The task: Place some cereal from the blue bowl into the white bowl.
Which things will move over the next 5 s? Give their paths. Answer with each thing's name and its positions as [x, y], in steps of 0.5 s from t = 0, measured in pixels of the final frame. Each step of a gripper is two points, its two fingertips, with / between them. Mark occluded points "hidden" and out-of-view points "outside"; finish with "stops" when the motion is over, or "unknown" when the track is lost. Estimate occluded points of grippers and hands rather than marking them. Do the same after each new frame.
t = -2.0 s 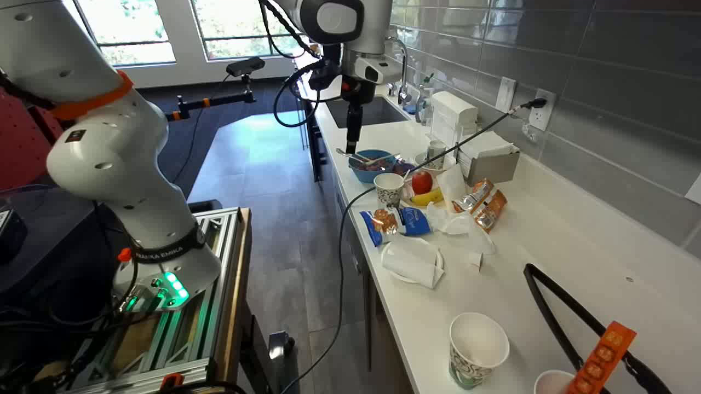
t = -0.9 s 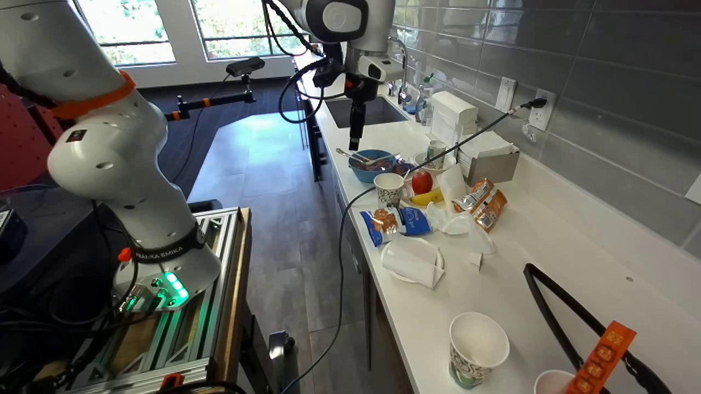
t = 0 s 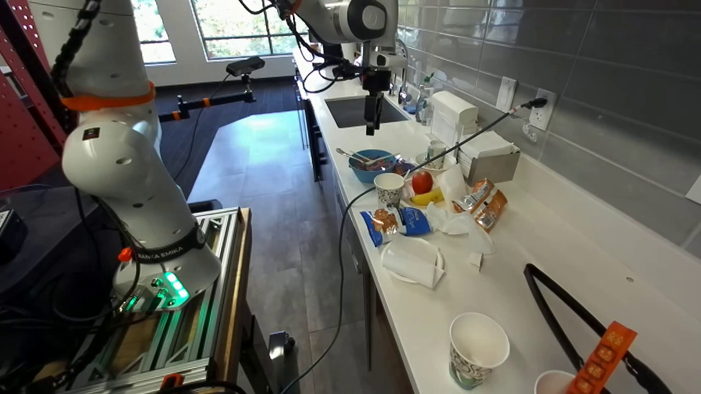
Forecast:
gripper: [372, 135]/[377, 130] [377, 131]/[380, 126] [383, 138]/[381, 132] [391, 146]/[385, 141] [393, 150]/[385, 144] [392, 156]/[386, 150] [390, 159]/[386, 154] [389, 158]/[386, 153] [389, 162]/[386, 158] [388, 159]/[387, 159] [389, 155]/[389, 155]

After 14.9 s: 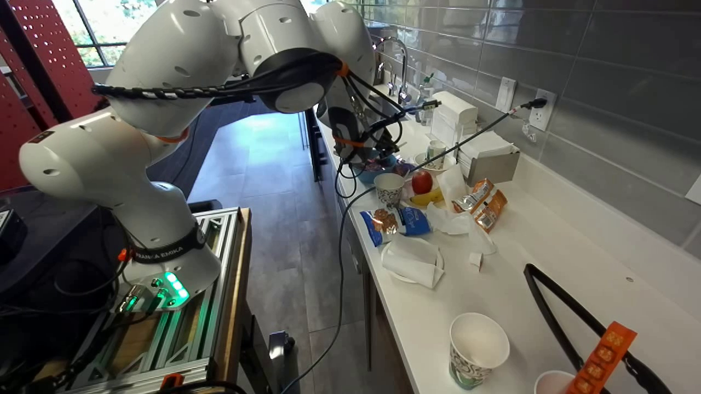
white plastic spoon: [392, 156] [391, 152] [392, 146] [398, 138] [403, 131] [409, 124] [417, 125] [422, 130] [425, 137] [426, 146] [425, 150]
gripper: [397, 150]/[397, 149] [398, 149]/[398, 148] [399, 144]/[399, 143] [398, 136]/[398, 135] [405, 126]/[405, 125] [417, 120]/[417, 118] [426, 123]/[426, 122] [428, 129]/[429, 127] [432, 135]/[432, 134] [432, 146]/[433, 145] [430, 150]/[431, 149]

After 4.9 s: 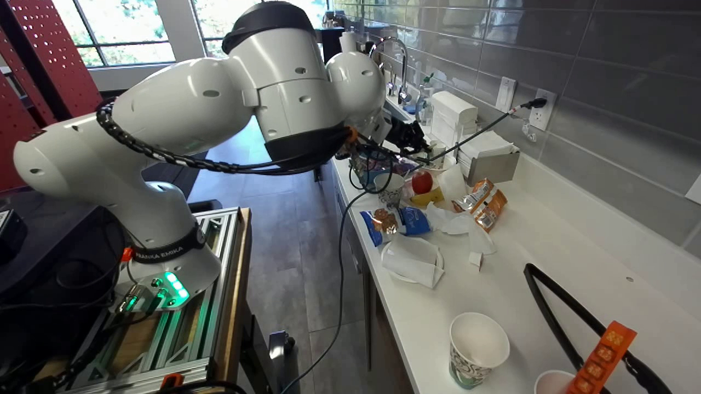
white plastic spoon: [425, 151] [424, 147] [423, 143] [416, 143] [407, 149] [397, 154] stops
gripper: [430, 150]/[431, 149] [430, 146]/[431, 144] [430, 142]/[431, 141] [422, 142]/[423, 141] [409, 150]/[409, 148] [403, 152]/[403, 151] stops

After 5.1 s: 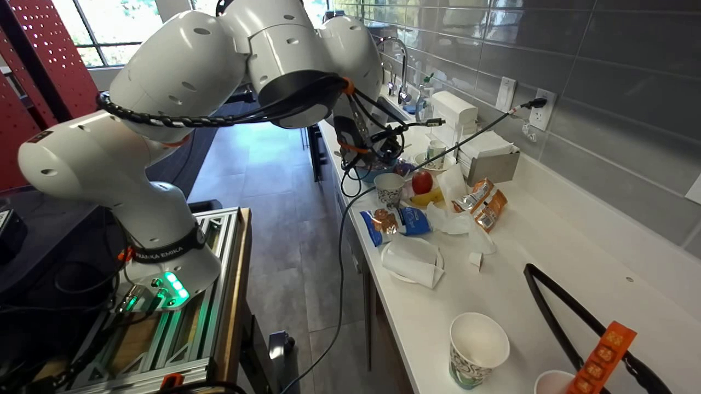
white plastic spoon: [392, 155] [392, 151] [391, 147] [394, 140] [404, 133] [416, 135] [420, 143] [422, 147] [425, 148] stops
gripper: [402, 151]/[401, 150] [402, 150]/[402, 148] [401, 143]/[401, 142] [401, 136]/[401, 135] [413, 130]/[413, 128] [424, 132]/[424, 131] [425, 143]/[425, 141] [429, 145]/[429, 144] [430, 147]/[431, 146] stops

